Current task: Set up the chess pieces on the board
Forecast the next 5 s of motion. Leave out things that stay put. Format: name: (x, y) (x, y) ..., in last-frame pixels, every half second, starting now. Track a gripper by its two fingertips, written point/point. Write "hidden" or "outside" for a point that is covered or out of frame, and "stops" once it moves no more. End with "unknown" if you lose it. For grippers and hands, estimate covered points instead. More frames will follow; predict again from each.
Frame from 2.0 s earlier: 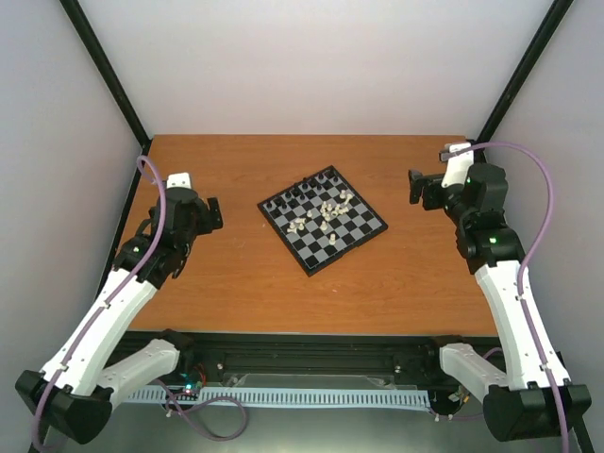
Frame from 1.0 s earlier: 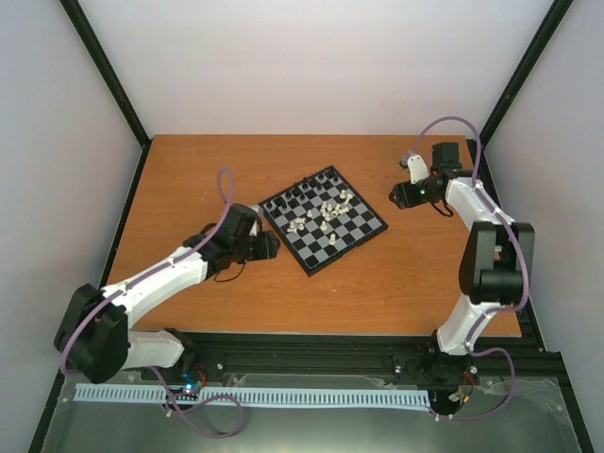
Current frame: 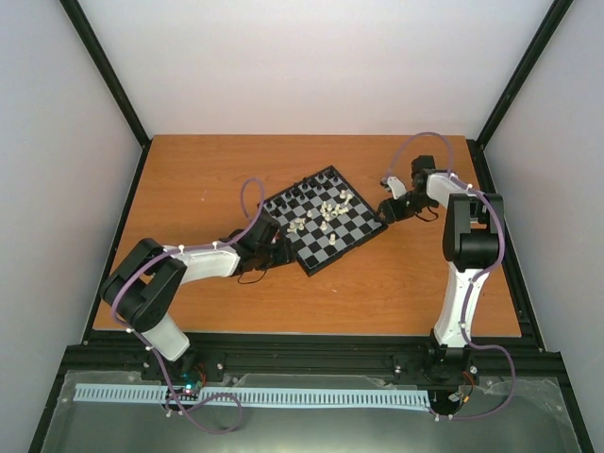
black and grey chessboard: (322, 220) (319, 222) (317, 227) (312, 236) (310, 247) (310, 249) stops
tall white chess piece: (332, 239) (326, 244) (320, 250) (311, 261) (303, 272) stops
white pawn: (292, 226) (289, 226) (286, 228) (279, 236) (276, 242) stops
white rook: (291, 230) (289, 230) (286, 232) (279, 239) (273, 248) (268, 252) (266, 253) (266, 254) (270, 252) hidden hidden
white pawn: (300, 226) (297, 227) (293, 230) (287, 238) (283, 247) stops
left gripper: (295, 258)/(290, 245) (296, 254)/(291, 243) (289, 255)/(285, 243) (277, 265)/(276, 253) (273, 271)/(272, 258) (274, 273)/(273, 260) (266, 276)/(266, 262) (267, 277)/(267, 264) (272, 276)/(272, 263) (274, 268)/(274, 255) (276, 254)/(275, 243)
right gripper: (376, 216)/(380, 223) (371, 227)/(375, 234) (369, 240)/(374, 247) (365, 255)/(370, 262) (360, 276)/(366, 282) (361, 286)/(367, 291) (363, 276)/(369, 283) (363, 270)/(369, 276) (363, 272)/(369, 279) (363, 260)/(368, 266) (360, 236)/(366, 242)

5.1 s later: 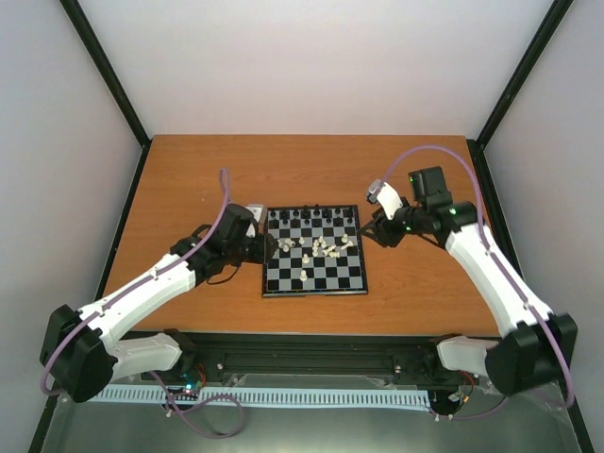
left gripper: (277, 251)/(276, 240) (307, 273)/(298, 271) (307, 279)/(298, 276) (306, 277)/(300, 275) (305, 278)/(299, 275) (303, 278)/(297, 276) (307, 281)/(301, 278) (311, 283)/(305, 280) (305, 275)/(297, 273) (287, 257)/(278, 255) (285, 250)/(275, 247)

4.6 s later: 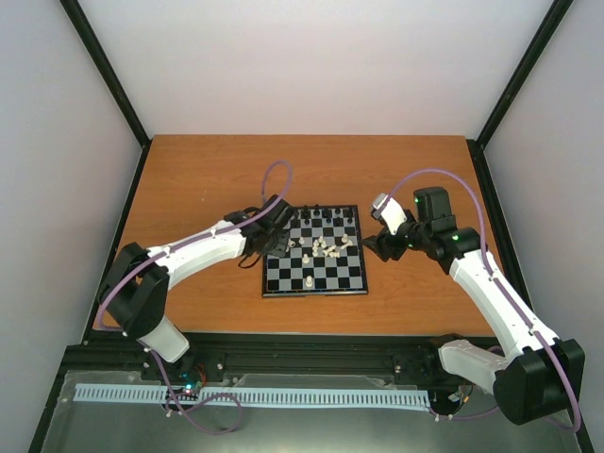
left gripper: (284, 254)/(275, 251) (285, 249)/(275, 246) (285, 246)/(276, 243) (283, 246)/(277, 243) (283, 250)/(278, 248) (282, 264)/(277, 261) (277, 275)/(272, 272) (277, 276)/(271, 273) (278, 276)/(269, 273) (280, 267)/(270, 264) (281, 257)/(271, 254)
right gripper: (362, 240)/(368, 244) (362, 241)/(367, 246) (364, 247)/(370, 251) (368, 253)/(373, 258) stops

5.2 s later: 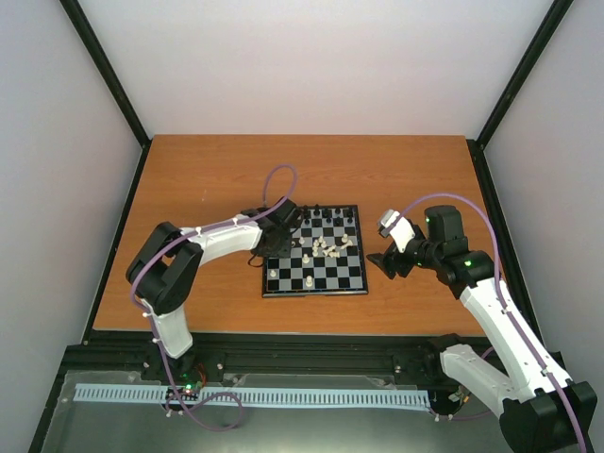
left gripper: (280, 255)/(270, 252) (279, 255)/(270, 252) (277, 256)/(271, 252) (277, 256)/(271, 253) (277, 262)/(271, 258) (287, 266)/(284, 261) (305, 264)/(302, 259) (308, 262)/(306, 256) (308, 262)/(305, 256) (305, 263)/(302, 256) (305, 264)/(300, 254)
right gripper: (366, 255)/(372, 260) (366, 255)/(372, 260) (365, 256)/(371, 260) (365, 256)/(371, 260) (363, 253)/(369, 258) (342, 231)/(347, 238) (315, 245)/(322, 250) (305, 251)/(311, 256) (304, 252)/(309, 257) stops

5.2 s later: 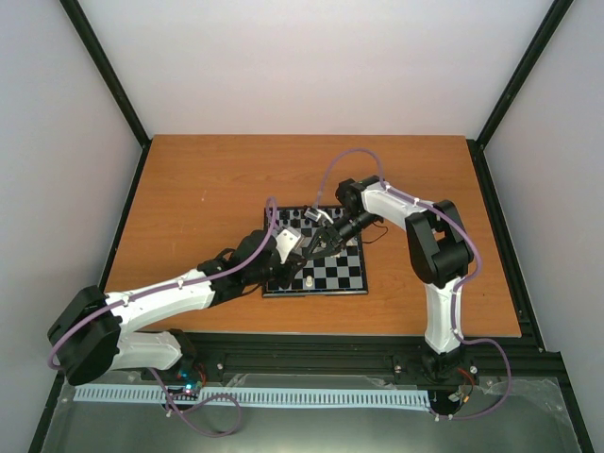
white rook: hidden hidden (322, 257) (349, 271) (354, 276) stops
right gripper: (303, 256)/(307, 260) (306, 255)/(310, 259) (323, 253)/(326, 257) (349, 268)/(353, 272) (352, 274)/(357, 277) (351, 273)/(357, 277) (350, 274)/(356, 277) (353, 276)/(359, 280) (353, 277)/(359, 280) (351, 277)/(360, 282) (355, 269)/(365, 275)

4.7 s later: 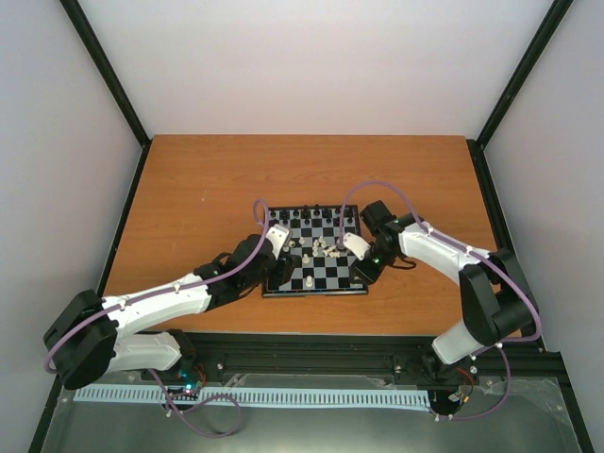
white pawn: (285, 248) hidden hidden hidden hidden hidden hidden hidden hidden hidden (284, 275)
left gripper: (298, 266)/(300, 256) (296, 251)/(296, 240) (295, 235)/(293, 225) (292, 243)/(285, 237) (291, 252)/(282, 248) (289, 252)/(283, 248) (288, 262)/(282, 258) (288, 274)/(282, 270) (287, 274)/(280, 271) (285, 269)/(277, 266) (283, 263)/(274, 260)
right gripper: (351, 277)/(361, 283) (358, 264)/(367, 270) (365, 250)/(372, 257) stops

